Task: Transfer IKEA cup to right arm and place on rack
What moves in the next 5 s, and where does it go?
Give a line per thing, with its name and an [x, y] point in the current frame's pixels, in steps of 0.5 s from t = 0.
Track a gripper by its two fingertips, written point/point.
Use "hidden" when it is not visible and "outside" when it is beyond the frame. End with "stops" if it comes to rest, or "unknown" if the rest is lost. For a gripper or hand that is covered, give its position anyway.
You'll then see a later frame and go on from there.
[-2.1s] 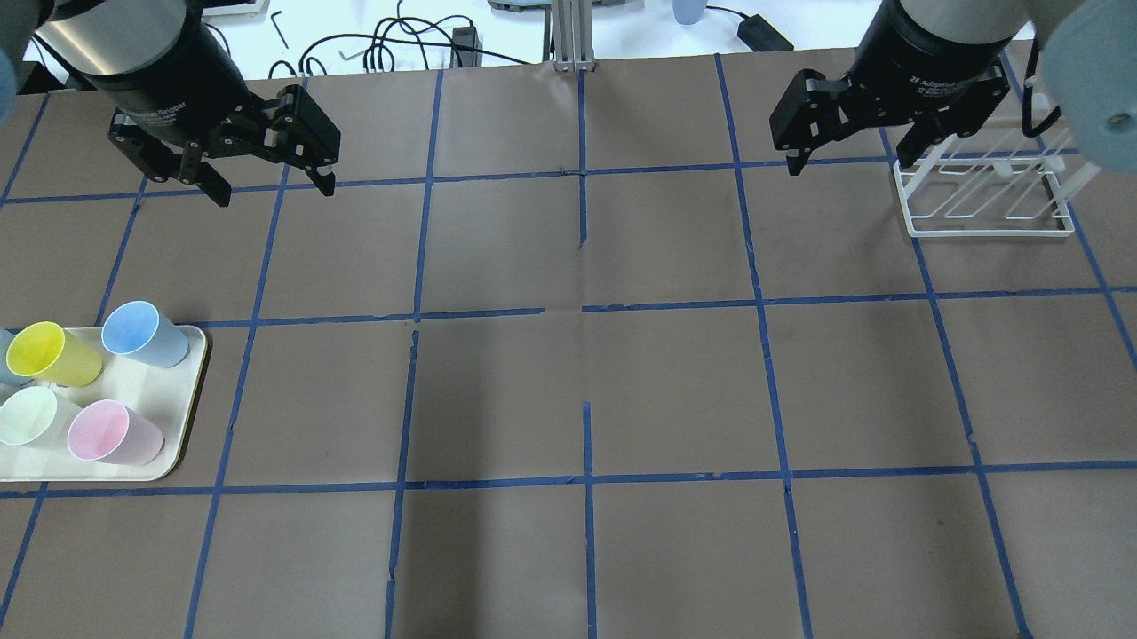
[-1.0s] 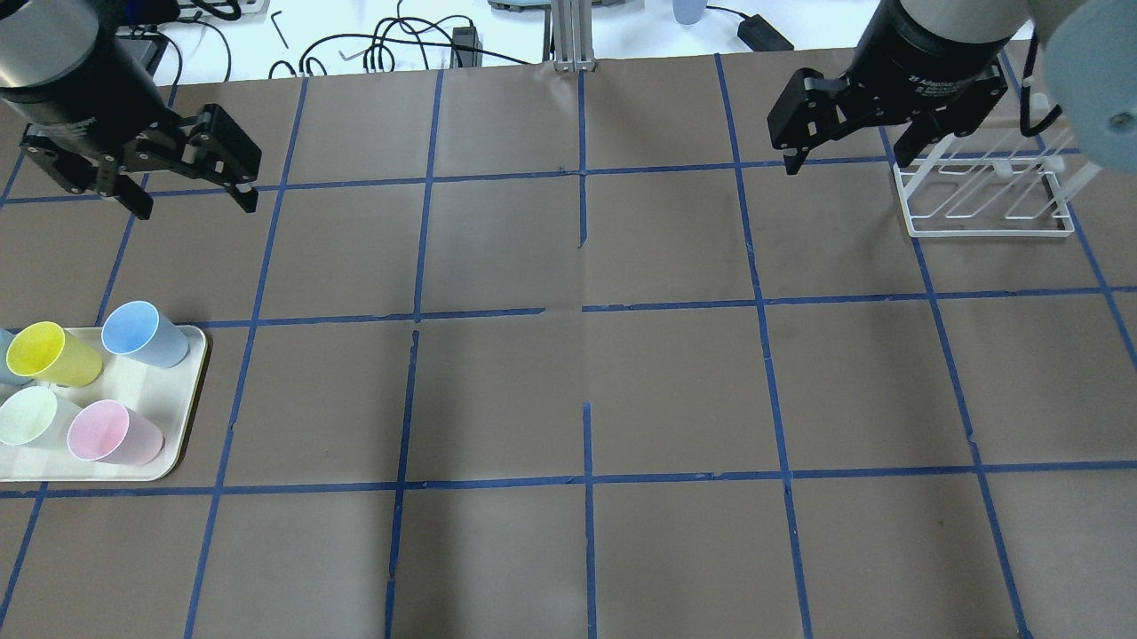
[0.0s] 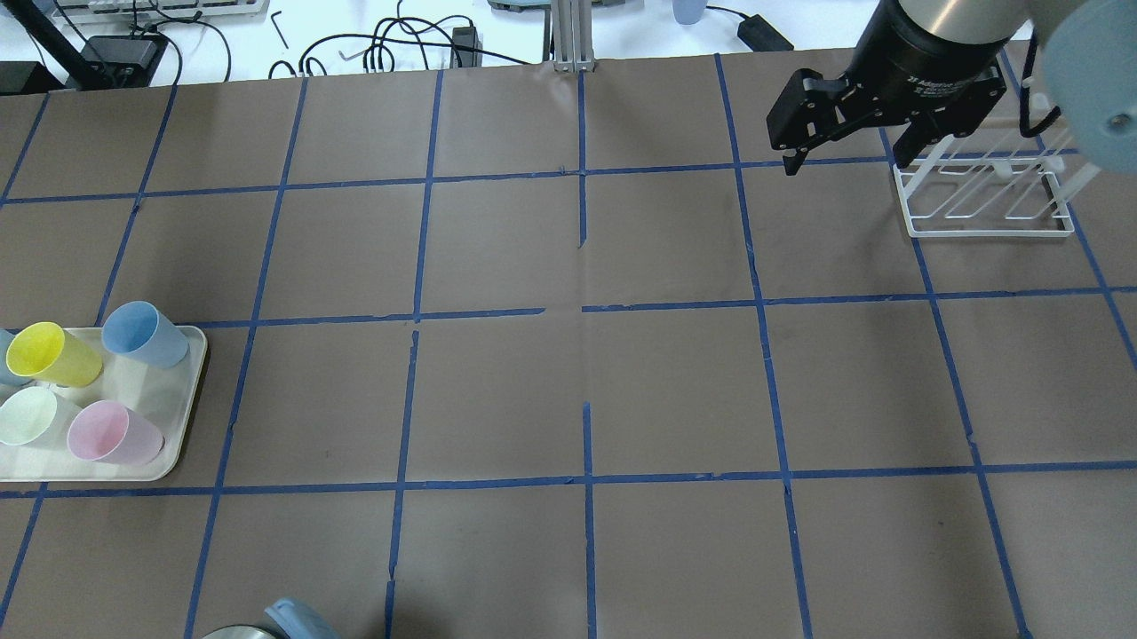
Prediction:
robot's left gripper: outside outside outside outside outside/[11, 424] outside/[18, 428] outside/[20, 429] outside/[23, 430] [4, 427]/[16, 427] [1, 423]/[3, 423] outside

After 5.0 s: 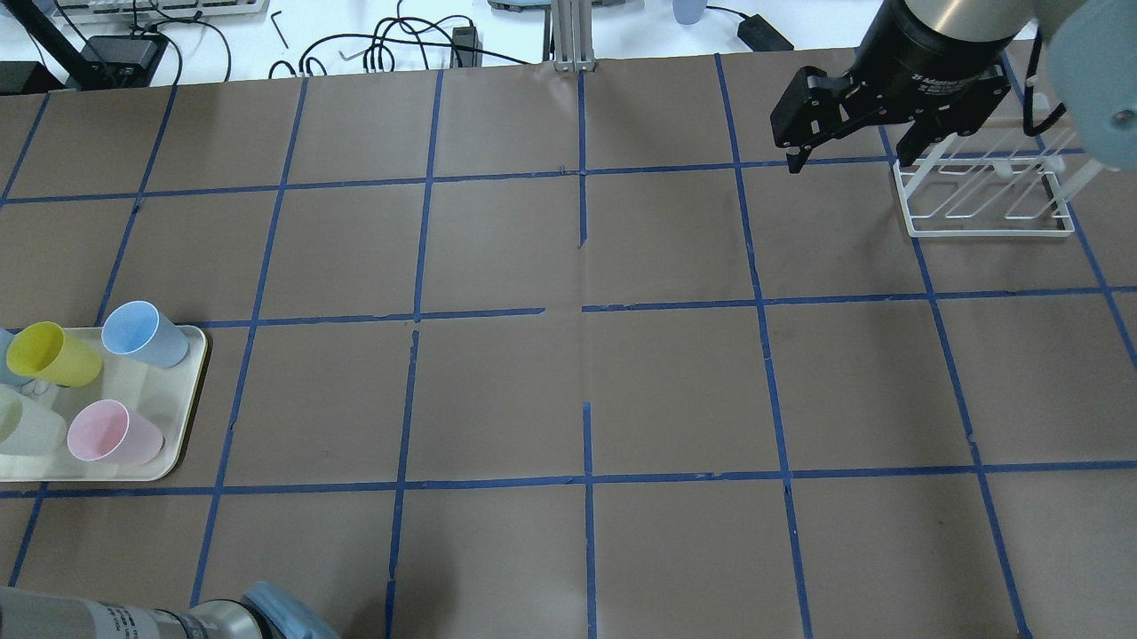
white plastic cup: [20, 424] hidden [99, 295] [246, 236] [447, 157] [601, 121] [681, 135] [724, 136] [755, 137] [771, 147] [785, 156]
robot's left gripper: outside outside [13, 329]/[14, 328] [240, 249]/[240, 248] [436, 181]/[436, 180] [606, 132]/[606, 130] [662, 176]/[661, 174] [708, 167]/[708, 165] [745, 179]/[745, 177] [761, 191]/[760, 189] [765, 193]/[765, 191]
robot's right gripper: [797, 163]/[898, 158] [796, 163]/[898, 158] [797, 163]/[898, 158] [802, 158]/[904, 158] [835, 152]/[933, 179] [855, 112]/[929, 181] [902, 41]/[944, 145] [906, 43]/[932, 157] [882, 66]/[908, 180] [852, 76]/[882, 186] [808, 84]/[844, 192]

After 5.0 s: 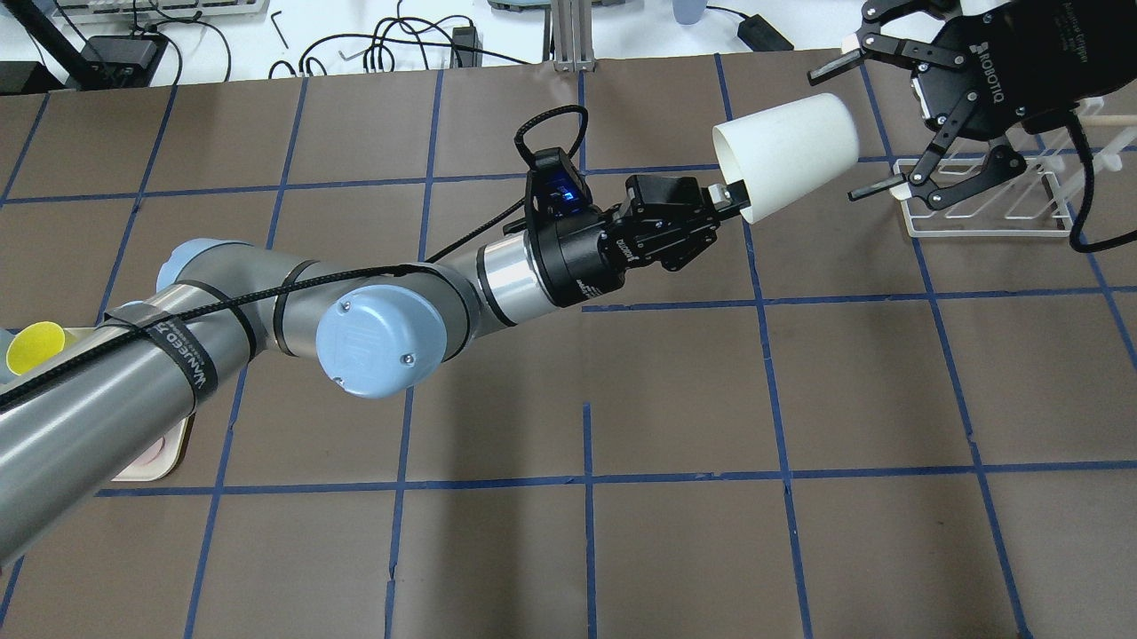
white plastic cup: [785, 156] [785, 156] [784, 154] [782, 148] [788, 132] [812, 100] [869, 98] [882, 149] [918, 143] [963, 125] [998, 120]
robot's left gripper: [765, 193]/[765, 191] [765, 194]/[765, 192] [765, 193]/[765, 191] [769, 198]/[766, 181] [761, 216]/[748, 161] [727, 197]/[707, 130] [621, 201]/[607, 132] [495, 249]/[503, 190] [384, 272]/[426, 230] [269, 262]/[338, 244] [242, 226]/[331, 223]
robot's right gripper: [810, 84]/[845, 192] [783, 89]/[822, 197] [777, 99]/[811, 190] [776, 106]/[804, 182] [779, 99]/[806, 174] [803, 54]/[832, 127] [858, 61]/[903, 118] [862, 118]/[924, 153] [892, 135]/[963, 150] [937, 103]/[1008, 108] [978, 96]/[1045, 95]

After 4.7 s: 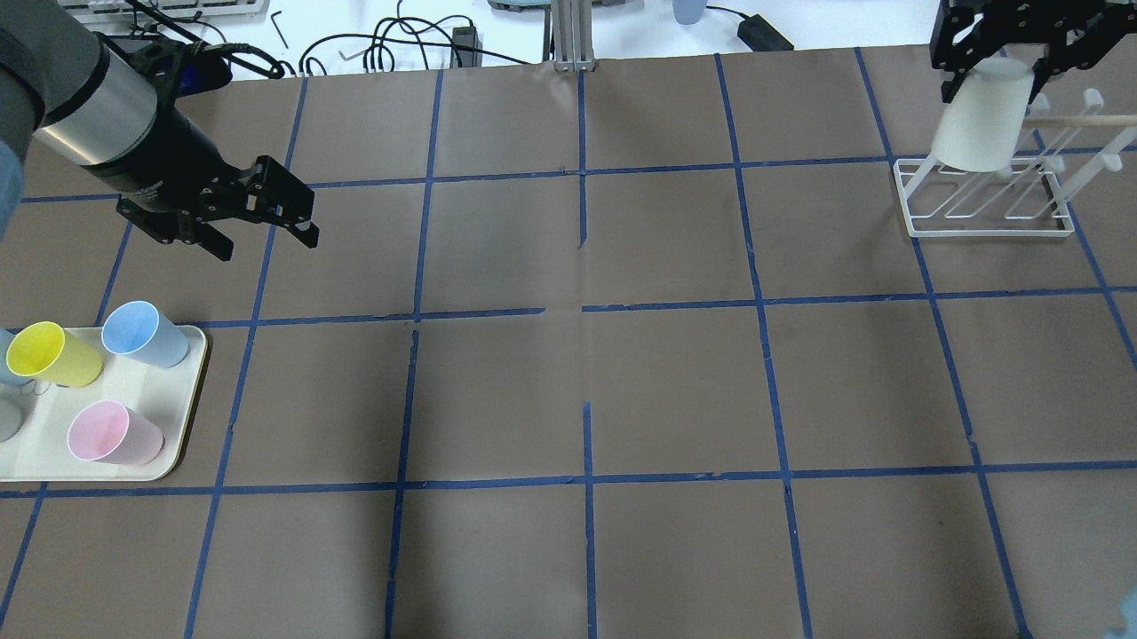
white plastic cup: [982, 115] [1007, 123] [1024, 128] [1021, 136] [1013, 147] [1003, 161] [990, 190] stops
robot's left gripper: [237, 255]/[316, 243] [259, 215]/[350, 213] [254, 200]/[344, 194] [247, 203]/[337, 194] [246, 206]/[336, 191] [255, 201]/[346, 187] [262, 199]/[353, 186] [260, 198]/[351, 185] stops
robot's right gripper: [955, 95]/[1025, 97] [986, 99]/[1050, 97] [1007, 107]/[1066, 105] [1004, 117]/[1060, 116] [997, 129]/[1050, 129] [990, 137]/[1041, 138] [987, 133]/[1061, 134] [1012, 136]/[1095, 139] [1052, 174]/outside [1010, 182]/[1118, 187] [845, 180]/[953, 187]

